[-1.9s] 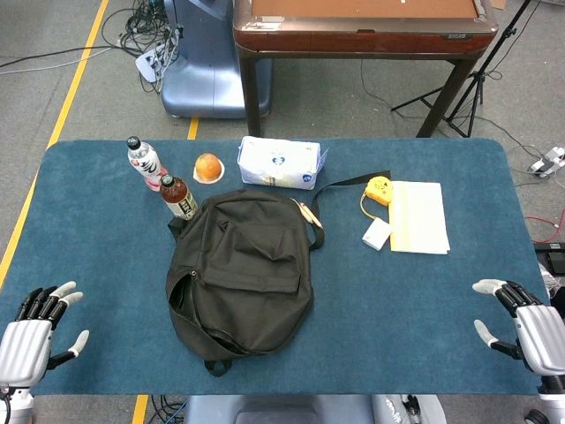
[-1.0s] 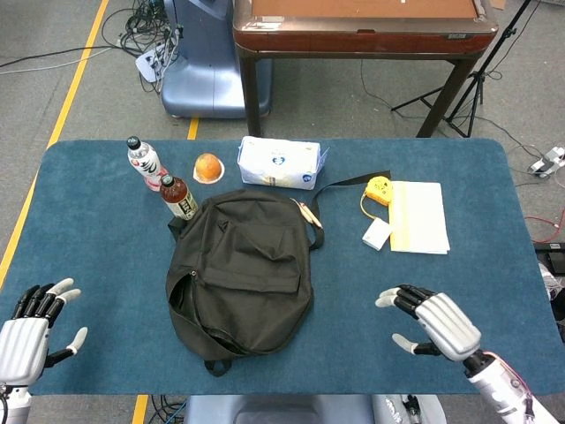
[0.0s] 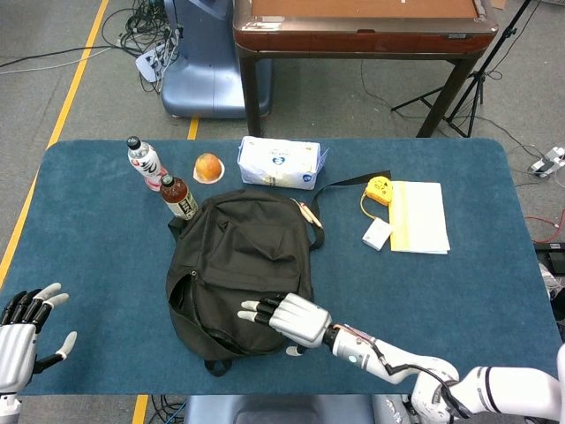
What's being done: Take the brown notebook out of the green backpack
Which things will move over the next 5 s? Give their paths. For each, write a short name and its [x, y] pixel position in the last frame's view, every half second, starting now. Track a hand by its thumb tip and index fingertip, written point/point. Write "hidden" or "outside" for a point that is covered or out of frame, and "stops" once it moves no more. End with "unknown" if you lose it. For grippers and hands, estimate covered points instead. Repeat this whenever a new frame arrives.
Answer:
dark green backpack: [241, 274] [240, 274] [240, 275] [245, 272] [252, 271] stops
brown spiral notebook: hidden hidden hidden [248, 281] [258, 279] stops
left robot hand: [75, 332]/[69, 295] [71, 334]/[63, 297] [67, 335]/[60, 299] [83, 328]/[79, 291] [91, 327]/[89, 289] [95, 328]/[94, 290] [97, 326]/[96, 288] [117, 322]/[121, 285] [175, 330]/[186, 306] [220, 334]/[232, 316] [234, 328]/[244, 309]
right robot hand: [287, 351]/[238, 314] [270, 350]/[217, 319] [253, 342]/[218, 324] [259, 316]/[244, 304] [270, 309]/[259, 296] [275, 300]/[262, 292] [281, 283]/[267, 278] [290, 252]/[278, 245] [279, 252]/[269, 246] [279, 246]/[268, 240] [280, 243]/[268, 237]

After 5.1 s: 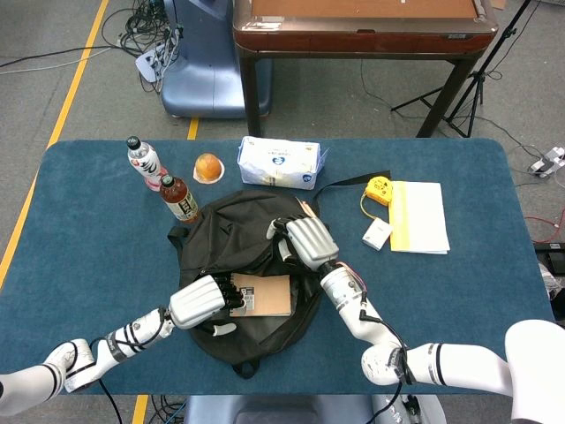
brown spiral notebook: [260, 281] [260, 281] [260, 280] [259, 279] [260, 277] [267, 275] [273, 272] [277, 269] [279, 271] [267, 283] [250, 303]
left robot hand: [236, 326]/[245, 307] [235, 318]/[251, 299] [233, 310]/[258, 291] [230, 307]/[260, 286] [230, 307]/[260, 283] [241, 307]/[270, 281] [249, 304]/[272, 279] [253, 295]/[270, 281] [255, 293]/[267, 284] [247, 301]/[253, 290] [233, 295]/[249, 289]
right robot hand: [280, 243]/[268, 237] [277, 245]/[265, 240] [277, 248]/[265, 244] [278, 250]/[265, 247] [278, 252]/[265, 249] [280, 251]/[267, 249] [282, 249]/[269, 246] [282, 246]/[270, 244] [284, 242]/[272, 238] [288, 239]/[275, 237] [286, 247]/[273, 245]

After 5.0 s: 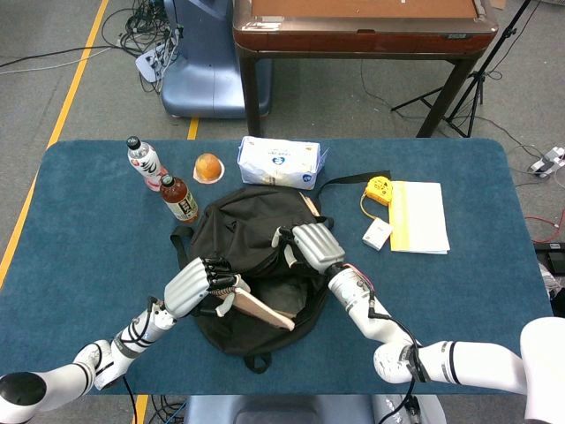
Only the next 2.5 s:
brown spiral notebook: [250, 303] [219, 304] [217, 292] [233, 283] [237, 286] [237, 287]
left robot hand: [233, 295]/[249, 289] [210, 272]/[229, 267] [216, 254]/[232, 250] [239, 248]/[248, 239] [228, 247]/[235, 206] [152, 264]/[150, 221]
right robot hand: [286, 247]/[273, 245] [284, 303]/[258, 255] [311, 296]/[286, 236] [332, 277]/[316, 210] [355, 267]/[342, 205] [393, 272]/[385, 237]

